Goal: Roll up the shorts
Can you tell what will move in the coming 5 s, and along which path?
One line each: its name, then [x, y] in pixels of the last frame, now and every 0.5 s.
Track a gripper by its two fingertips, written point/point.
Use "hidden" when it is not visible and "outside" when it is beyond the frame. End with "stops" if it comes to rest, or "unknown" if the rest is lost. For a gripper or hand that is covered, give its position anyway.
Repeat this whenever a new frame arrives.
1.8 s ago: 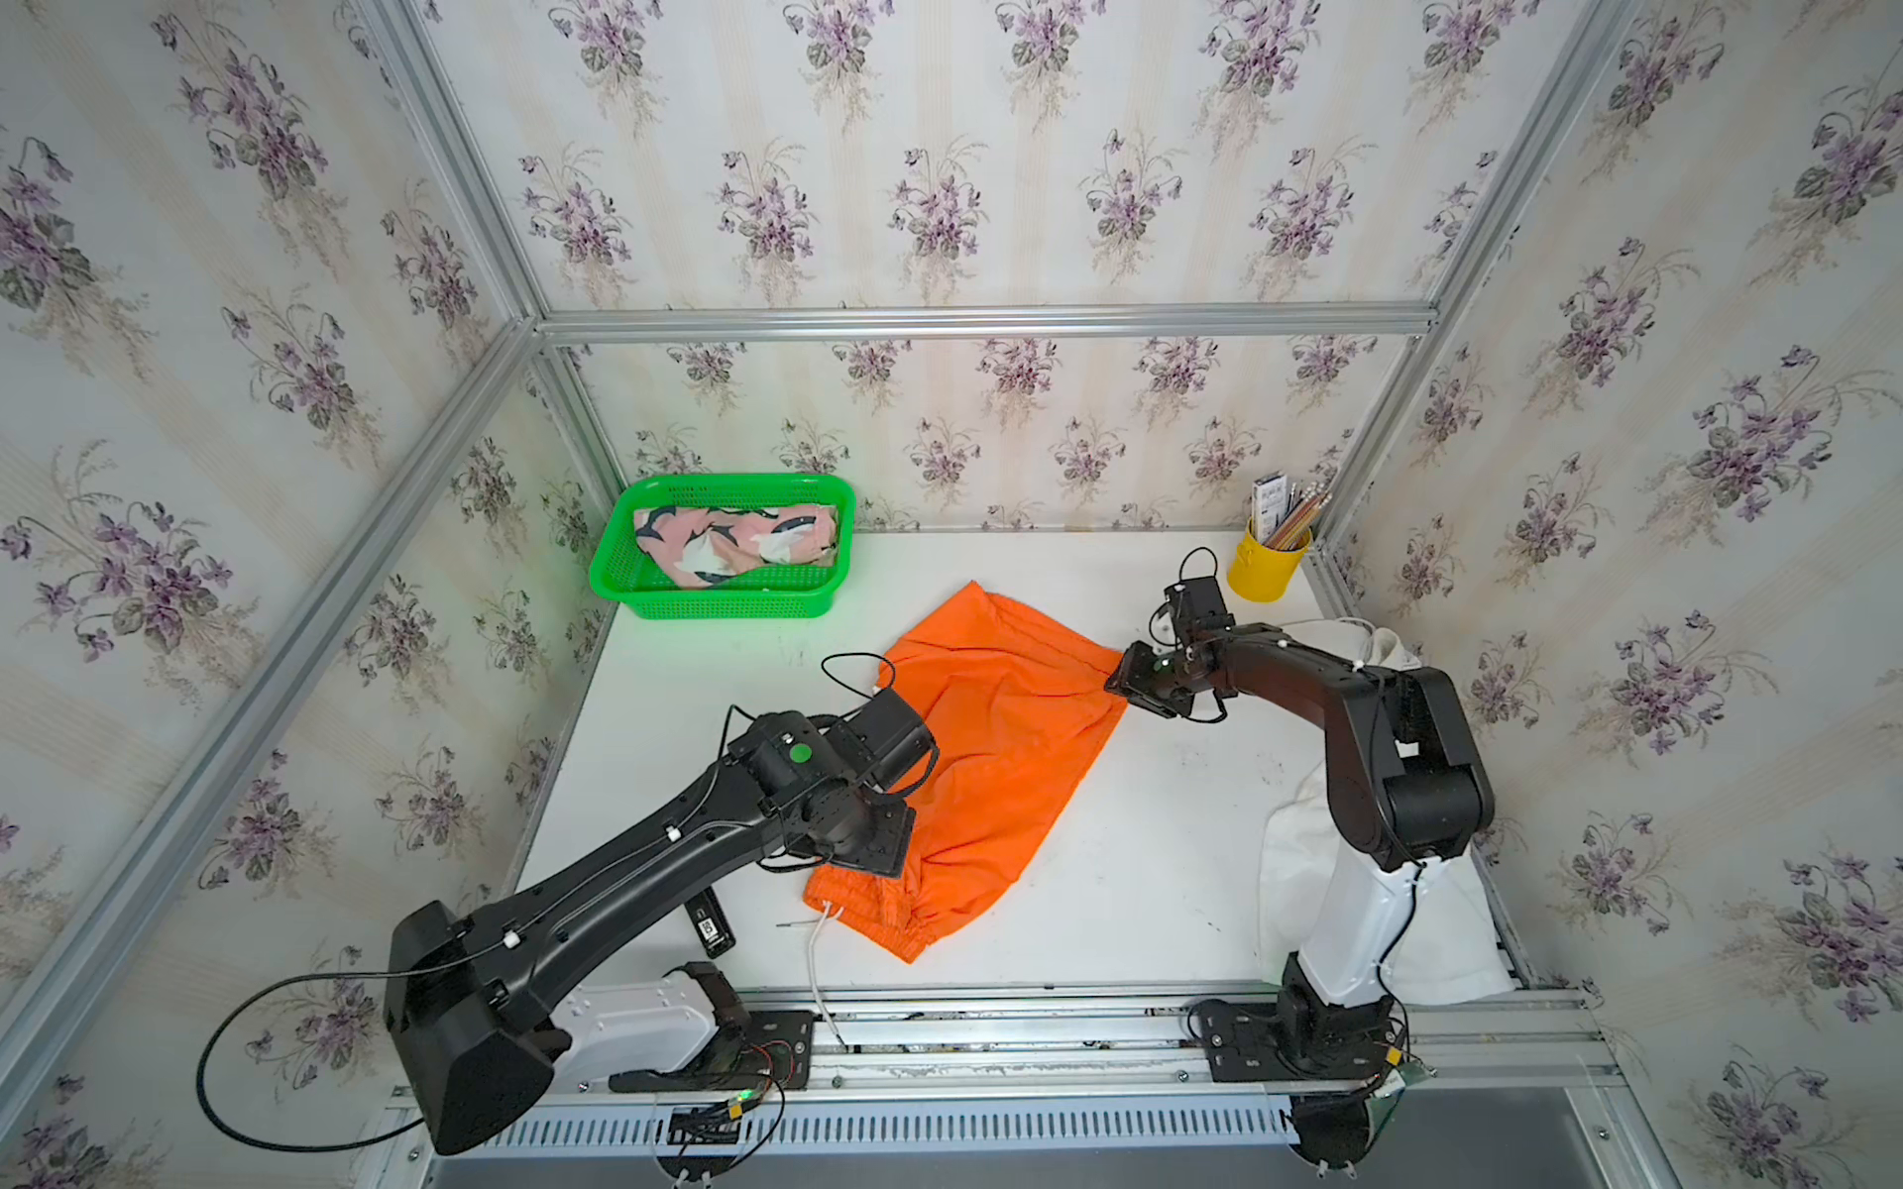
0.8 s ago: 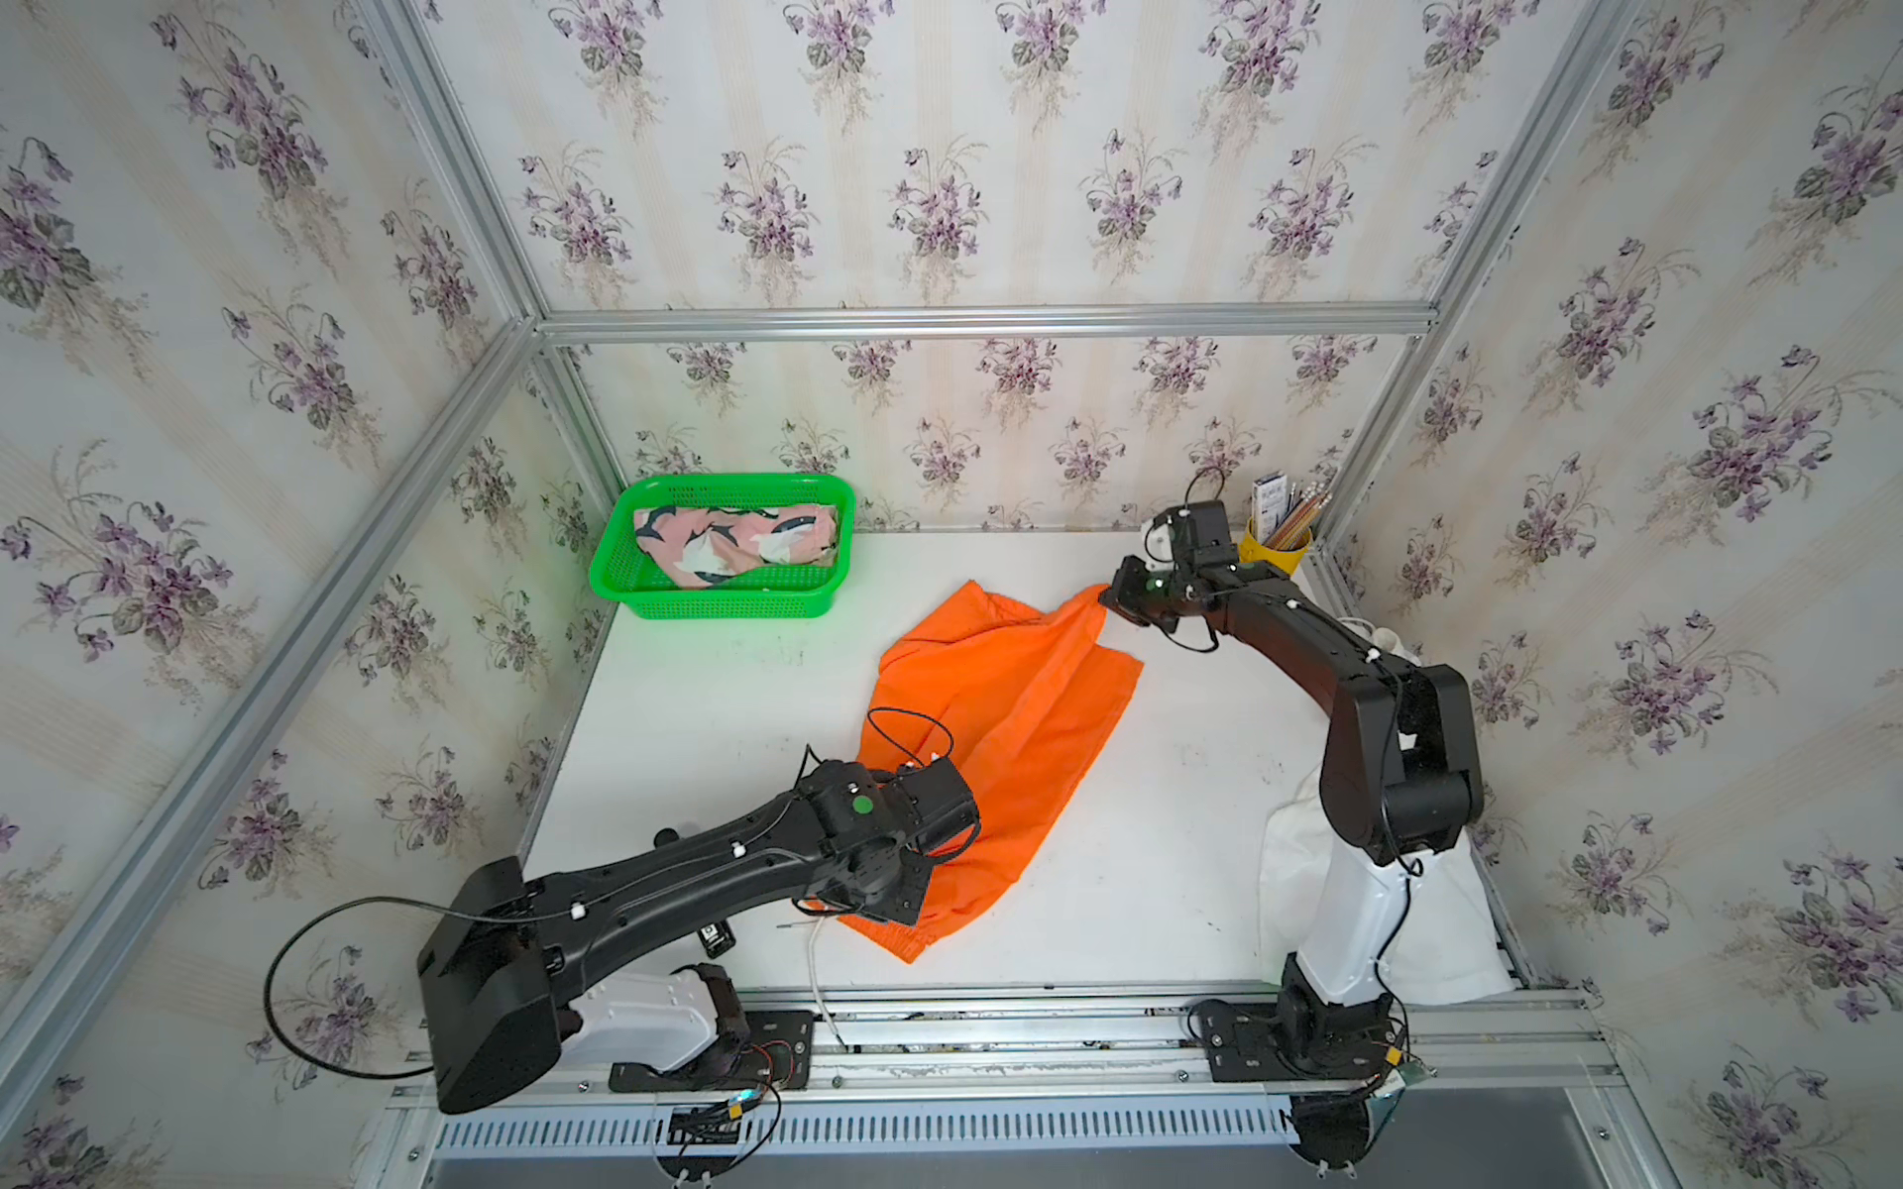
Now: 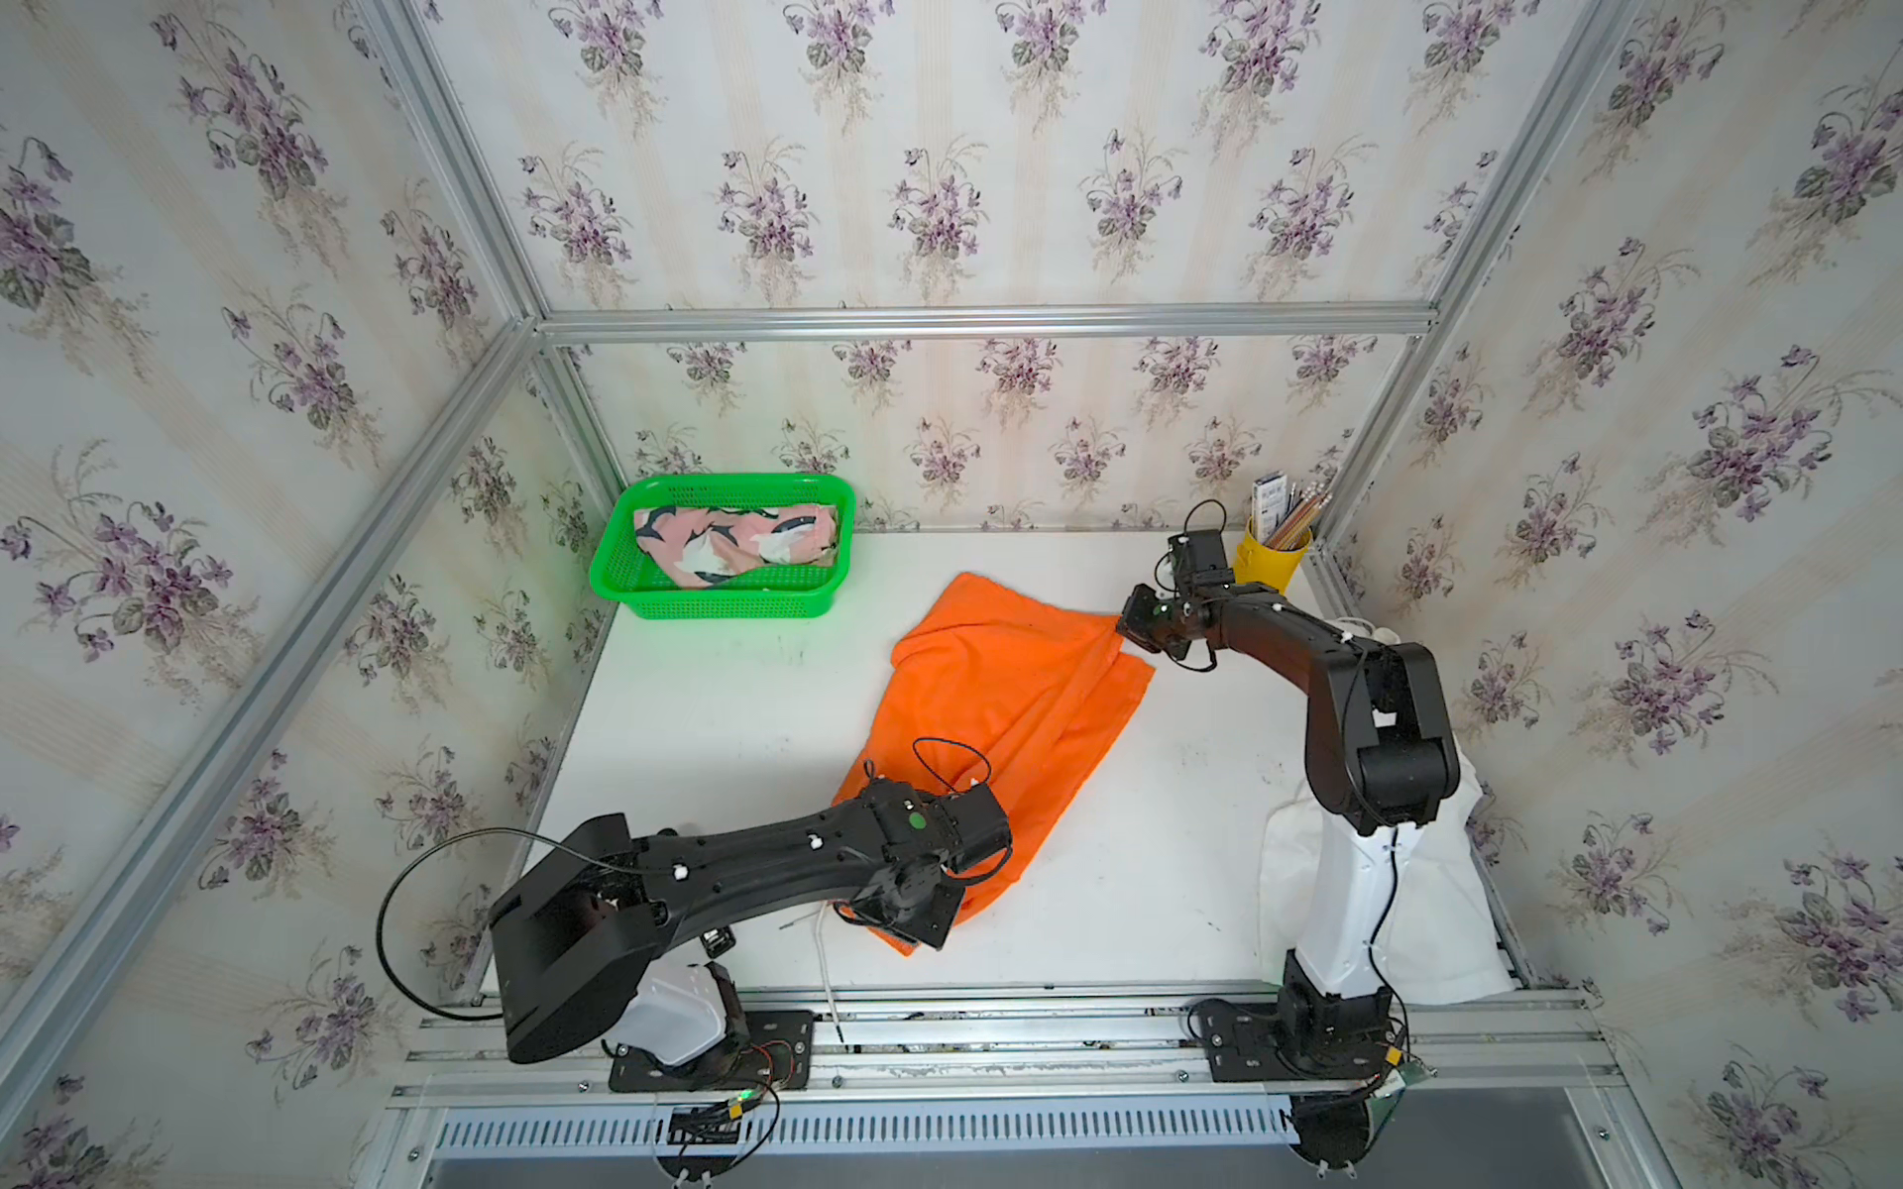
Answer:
orange shorts: [984, 746] [989, 756] [993, 764] [1000, 759] [1007, 751] [1000, 737] [995, 707] [991, 692] stops
robot's left gripper: [908, 926]/[911, 928] [882, 937]/[896, 945] [850, 879]/[903, 899] [858, 887]/[893, 893] [943, 839]/[980, 844] [901, 853]/[931, 858] [889, 859]/[915, 861] [885, 831]/[930, 829] [917, 853]/[961, 845] [937, 839]/[946, 837] [938, 806]/[948, 803]
robot's right gripper: [1119, 626]/[1121, 627] [1142, 640]/[1144, 641] [1139, 651]/[1164, 662] [1095, 681]/[1117, 689] [1056, 594]/[1075, 598] [1029, 789]/[1046, 791] [1019, 864]/[1025, 865] [1032, 808]/[1040, 809] [1028, 860]/[1034, 860] [1009, 819]/[1039, 801] [977, 859]/[1005, 801]

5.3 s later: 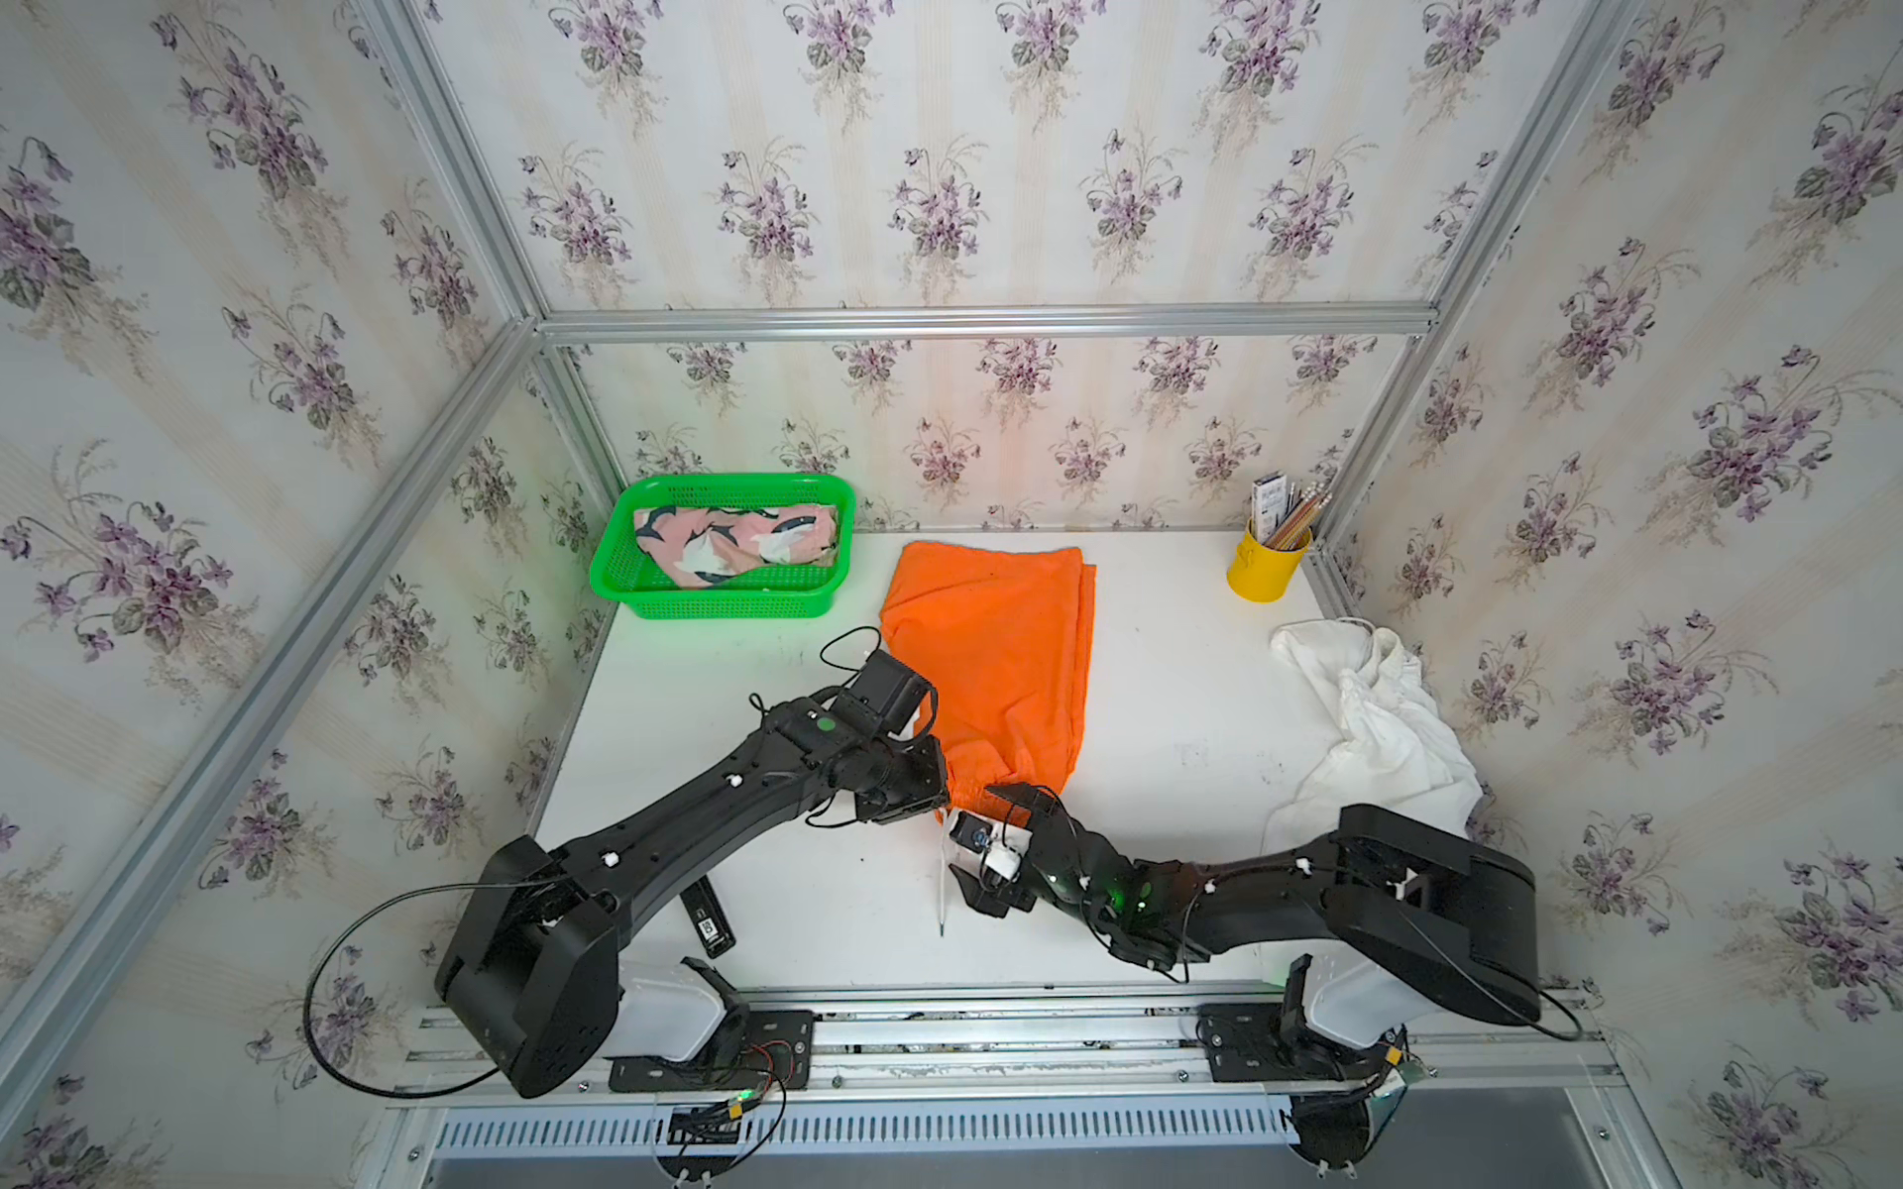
orange shorts: [990, 672] [988, 669] [987, 669] [979, 687] [964, 714] stops
robot's left gripper: [937, 801]/[947, 797] [939, 806]/[949, 802] [937, 813]/[947, 809] [886, 797]/[918, 783] [897, 831]/[917, 827] [842, 815]/[887, 812] [872, 826]/[911, 828] [884, 831]/[893, 832] [887, 830]/[897, 831] [880, 826]/[900, 828] [844, 851]/[902, 829]
robot's right gripper: [954, 863]/[989, 789] [962, 811]/[1006, 753] [997, 811]/[1015, 785] [985, 838]/[988, 831] [963, 869]/[965, 862] [953, 854]/[955, 850] [947, 845]/[950, 845] [973, 833]/[978, 831] [986, 789]/[1001, 779] [971, 823]/[978, 816] [970, 826]/[973, 824]

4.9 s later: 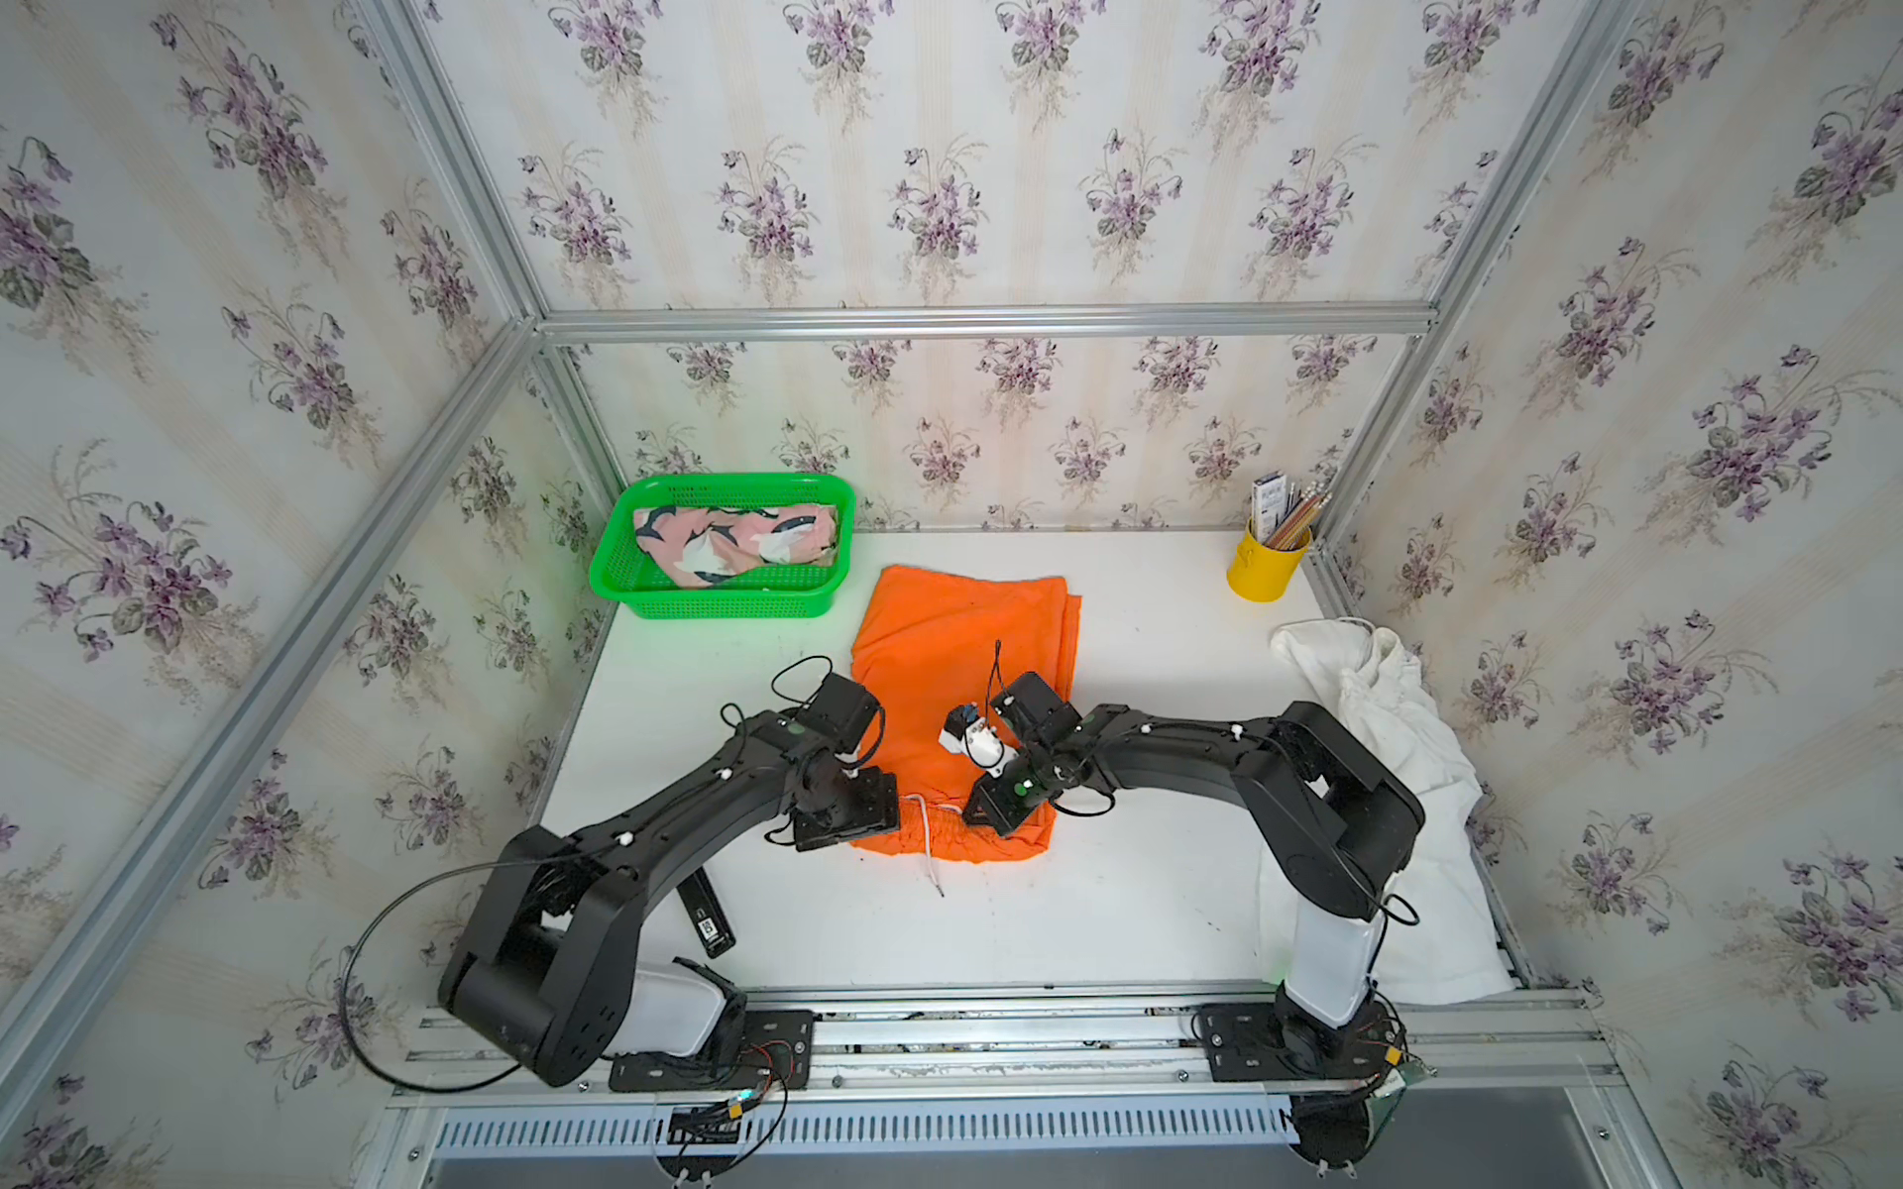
robot's left gripper: [842, 838]/[898, 825] [892, 848]/[937, 812] [882, 829]/[913, 807] [876, 824]/[891, 815] [886, 828]/[901, 818] [895, 834]/[910, 823] [898, 836]/[912, 824] [848, 837]/[892, 806] [794, 827]/[849, 804] [834, 818]/[890, 808] [860, 805]/[885, 805]
robot's right gripper: [971, 825]/[974, 823] [967, 825]/[970, 823] [977, 821]/[979, 819] [974, 816]/[996, 785] [931, 896]/[945, 822] [949, 845]/[962, 800] [972, 829]/[977, 813] [930, 835]/[933, 829] [919, 868]/[922, 864] [936, 832]/[941, 833] [951, 814]/[967, 814]

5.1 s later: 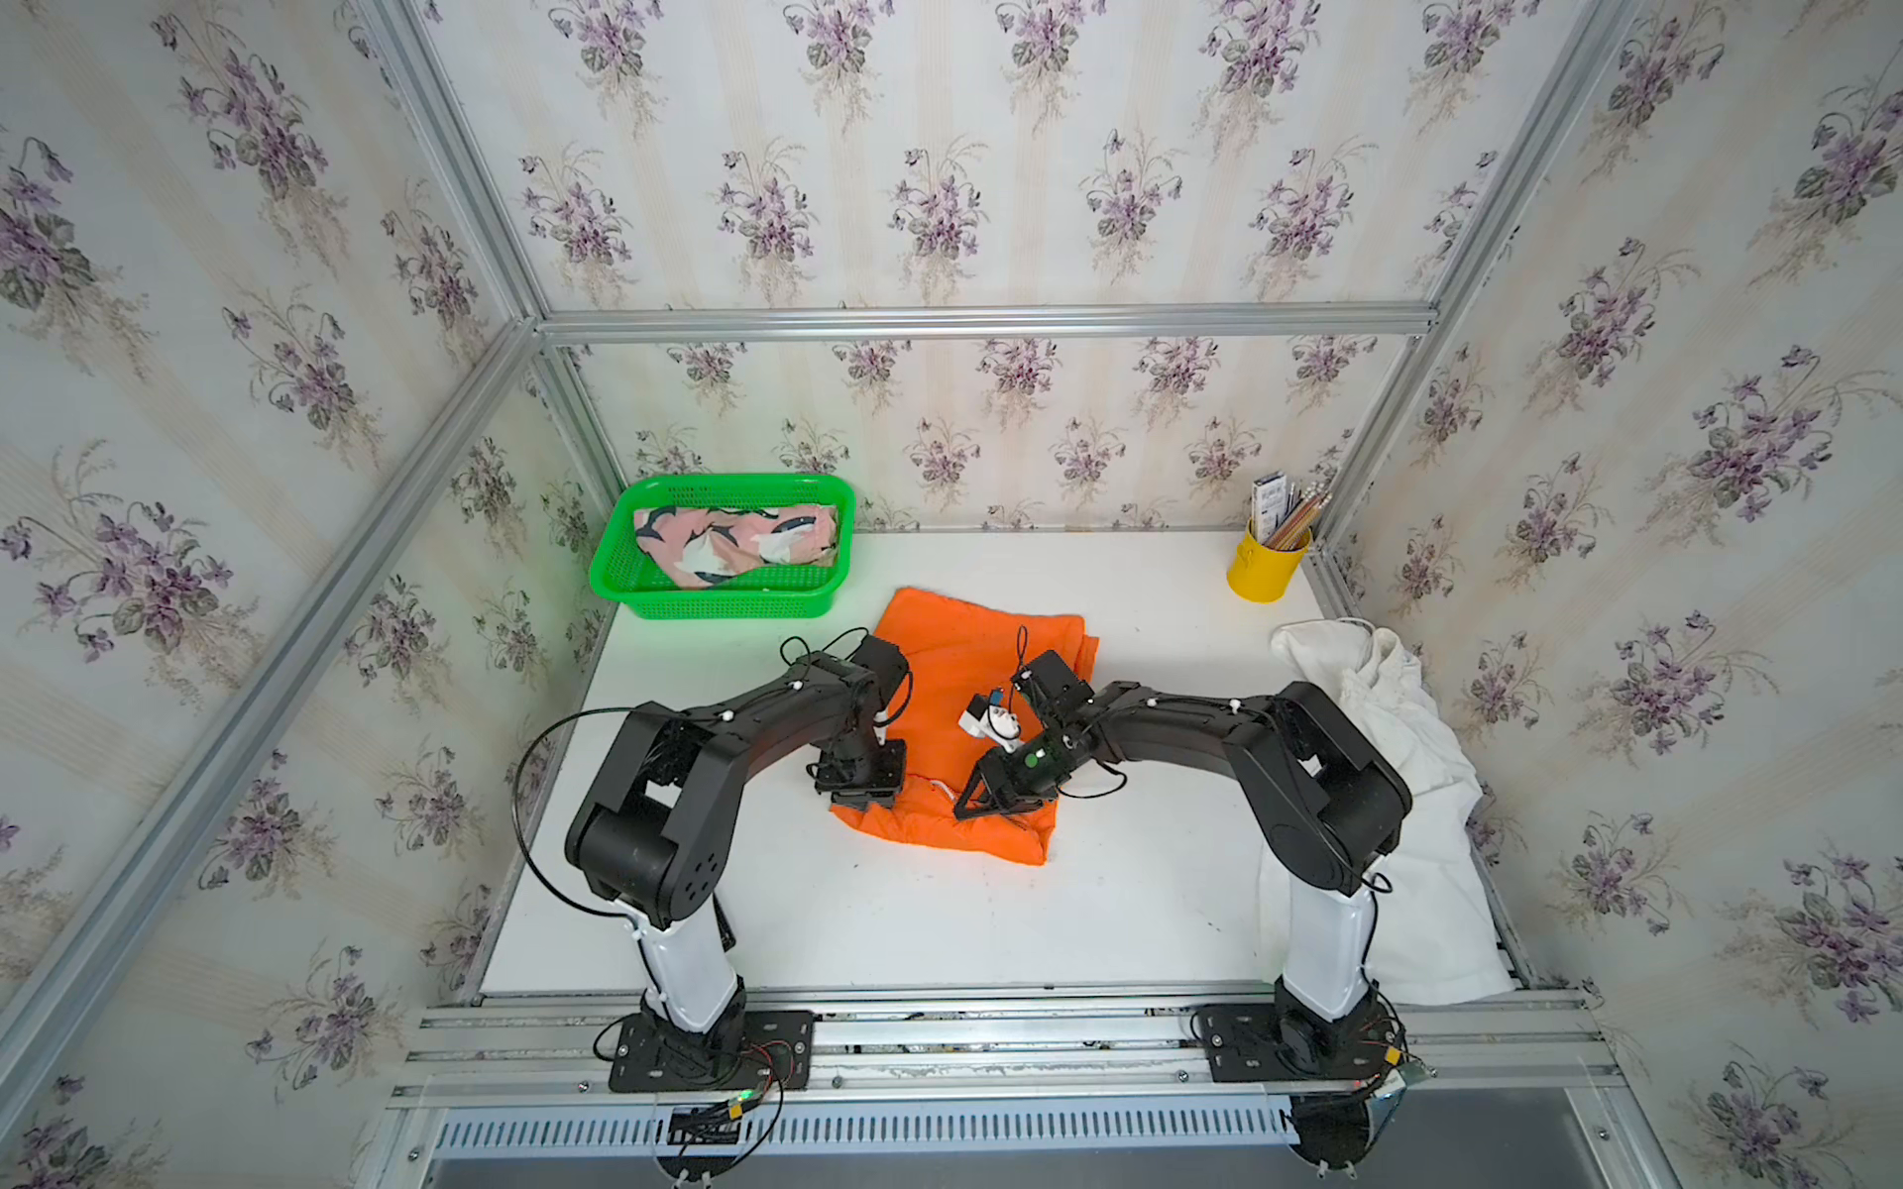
orange shorts: [963, 725] [963, 723] [960, 725] [955, 728] [971, 749] [993, 772] [1003, 769] [1008, 767] [1008, 762] [987, 769] [979, 757]
robot's left gripper: [863, 808]/[886, 808] [863, 811]/[887, 810] [851, 811]/[877, 811] [846, 807]/[872, 808] [783, 809]/[820, 806] [831, 836]/[886, 810] [873, 833]/[914, 798] [880, 828]/[901, 815] [879, 832]/[902, 818] [842, 827]/[888, 799] [821, 816]/[875, 791]
robot's right gripper: [959, 814]/[975, 814] [1002, 797]/[1022, 791] [932, 859]/[954, 807] [932, 835]/[937, 820] [958, 855]/[965, 847] [940, 857]/[946, 856] [941, 858]/[946, 859] [937, 835]/[969, 797] [941, 886]/[955, 835] [933, 849]/[938, 839] [940, 813]/[945, 812]

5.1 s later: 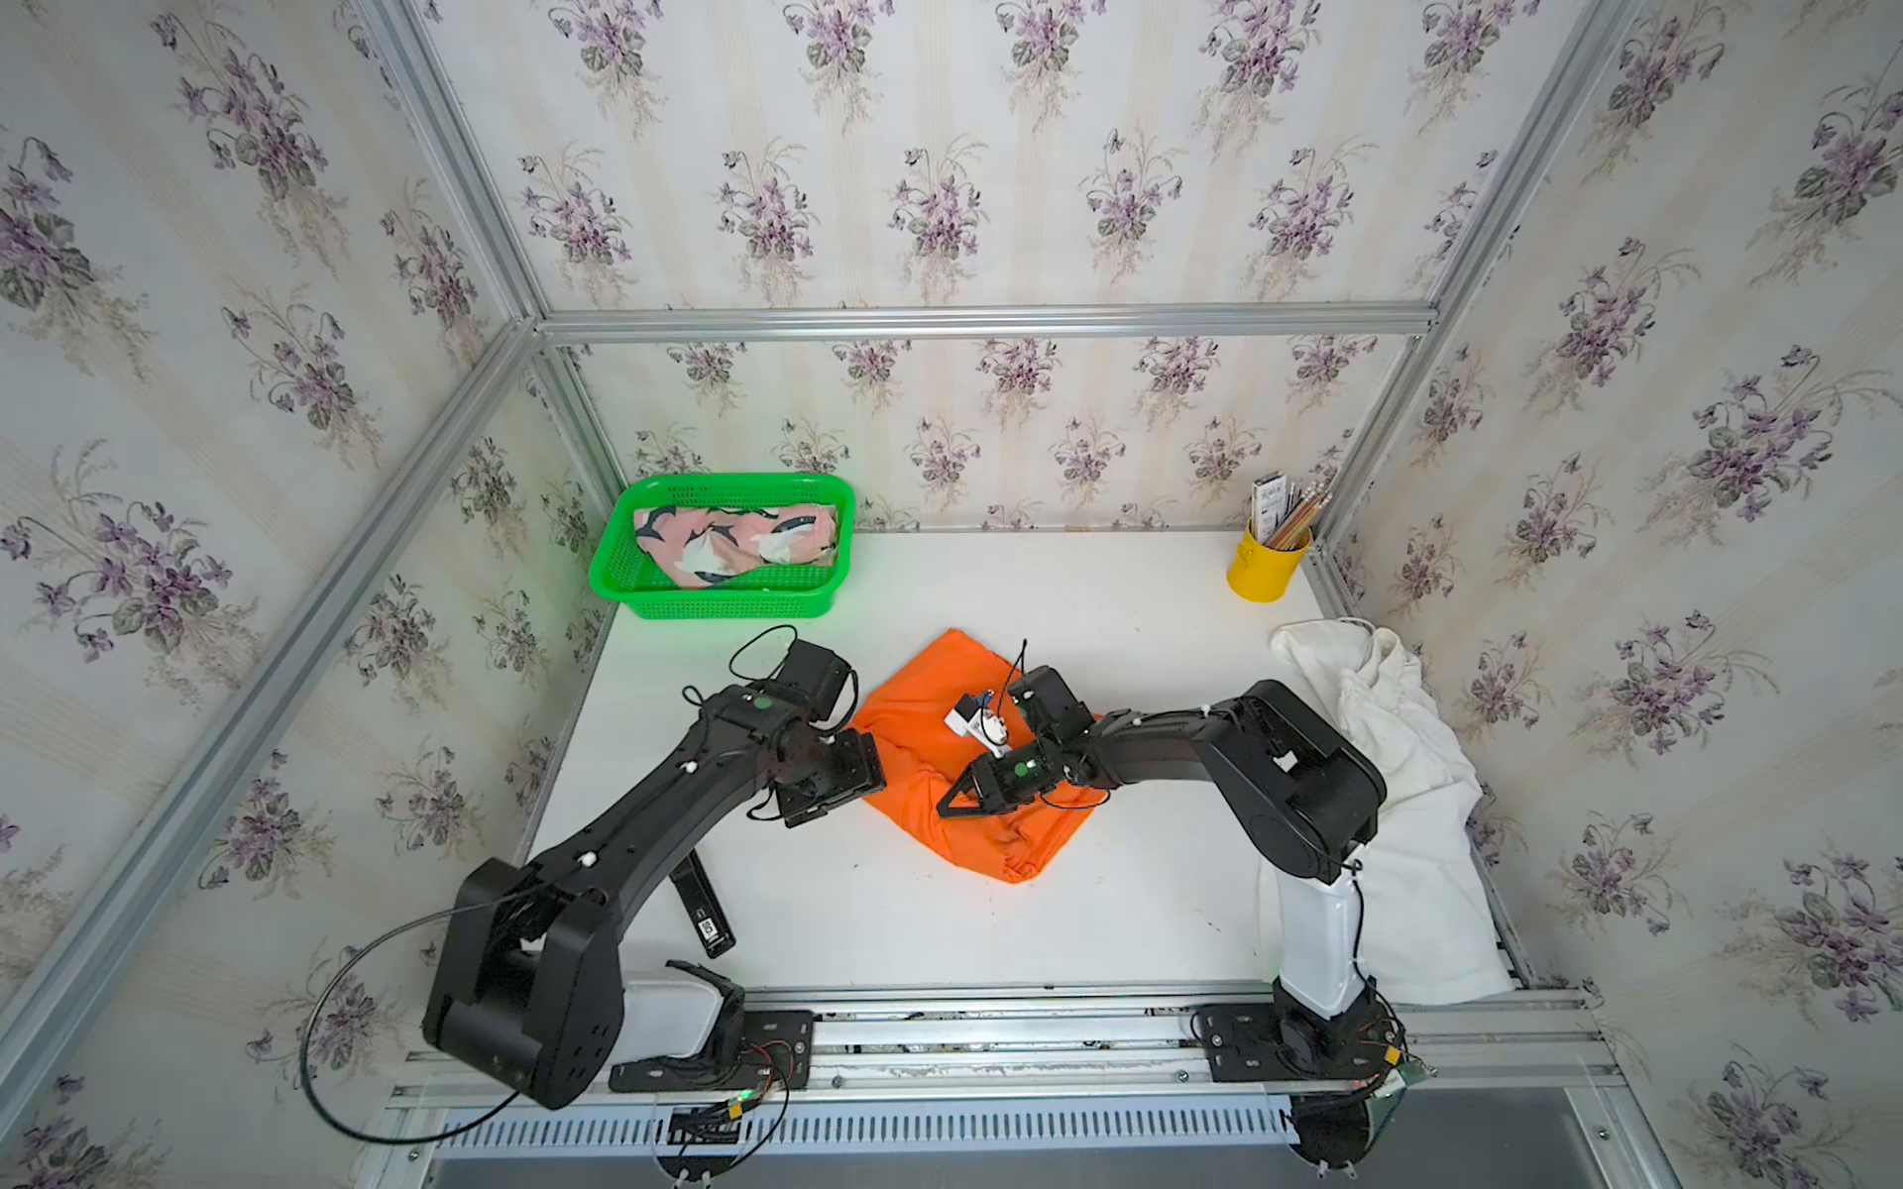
orange shorts: [978, 755] [976, 751] [971, 749] [965, 745] [956, 739] [950, 786] [954, 796] [950, 795] [947, 801] [950, 812] [975, 811]
robot's left gripper: [829, 807]/[882, 784] [856, 775]/[889, 765] [858, 769]/[892, 762] [853, 766]/[888, 761] [846, 761]/[892, 753] [809, 784]/[865, 767] [844, 777]/[886, 767] [852, 778]/[893, 772] [820, 754]/[868, 747] [796, 762]/[847, 751] [813, 750]/[865, 740]
robot's right gripper: [942, 812]/[947, 811] [970, 803]/[987, 799] [979, 806]/[1013, 786] [933, 861]/[961, 798] [945, 807]/[951, 794] [916, 845]/[923, 841] [936, 822]/[951, 826] [1012, 841]/[1031, 838] [909, 868]/[943, 813] [936, 856]/[942, 845] [953, 830]/[956, 829]

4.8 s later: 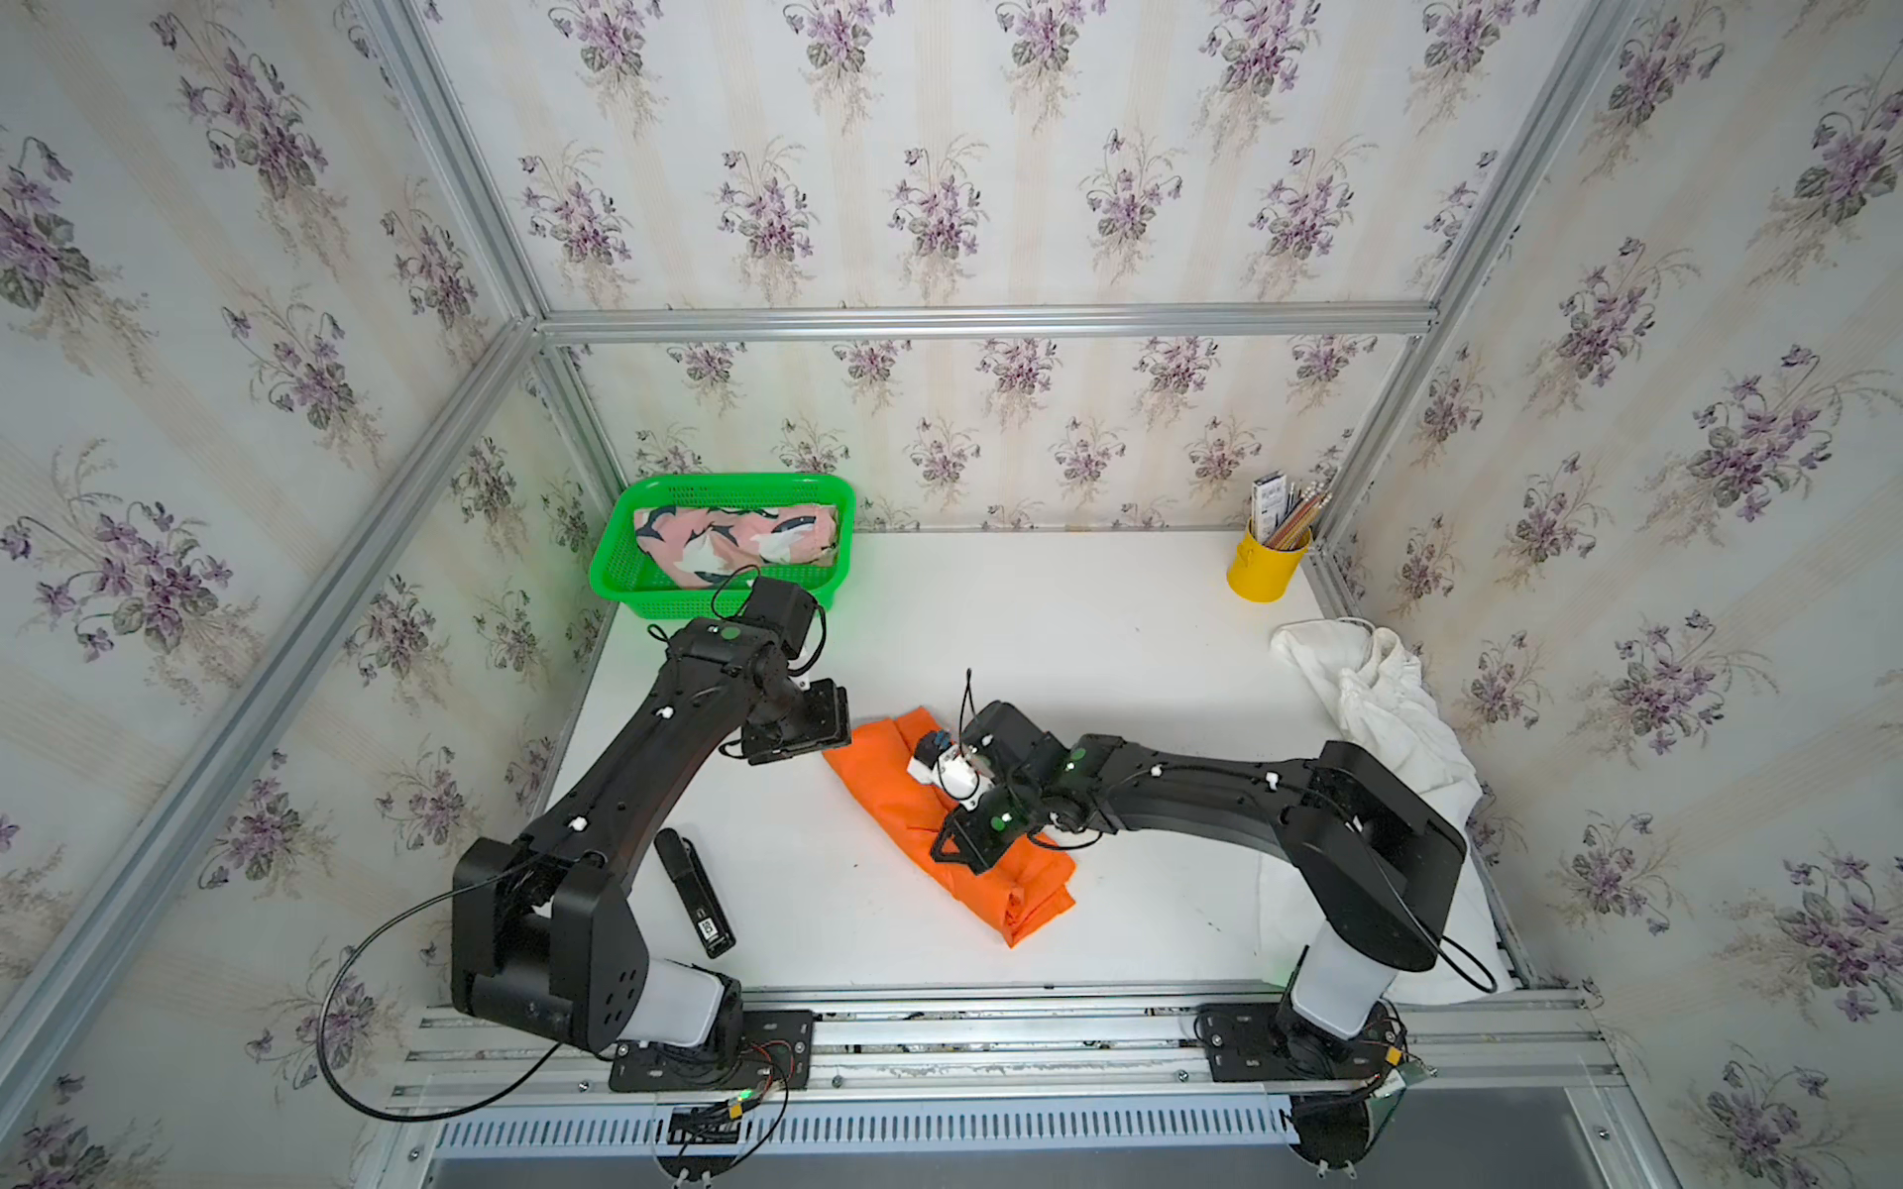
orange shorts: [951, 820] [998, 802] [958, 829] [961, 852] [963, 863] [963, 862] [965, 848] [978, 832] stops
robot's left gripper: [796, 751]/[849, 739] [882, 721]/[931, 718] [833, 728]/[885, 724] [863, 753]/[908, 757] [915, 730]/[943, 733] [909, 835]/[923, 836] [861, 760]/[894, 764] [887, 782]/[925, 789] [889, 805]/[923, 814] [887, 765]/[921, 771] [920, 724]/[957, 730]
robot's right gripper: [935, 854]/[938, 851] [997, 816]/[999, 816] [924, 863]/[927, 860] [953, 877]/[956, 875] [959, 892]/[961, 890] [975, 889]/[978, 887] [1000, 842]/[1002, 843] [1010, 829]/[1014, 830] [1037, 782]/[1057, 780] [1024, 870]/[1033, 868] [993, 828]/[1003, 827]

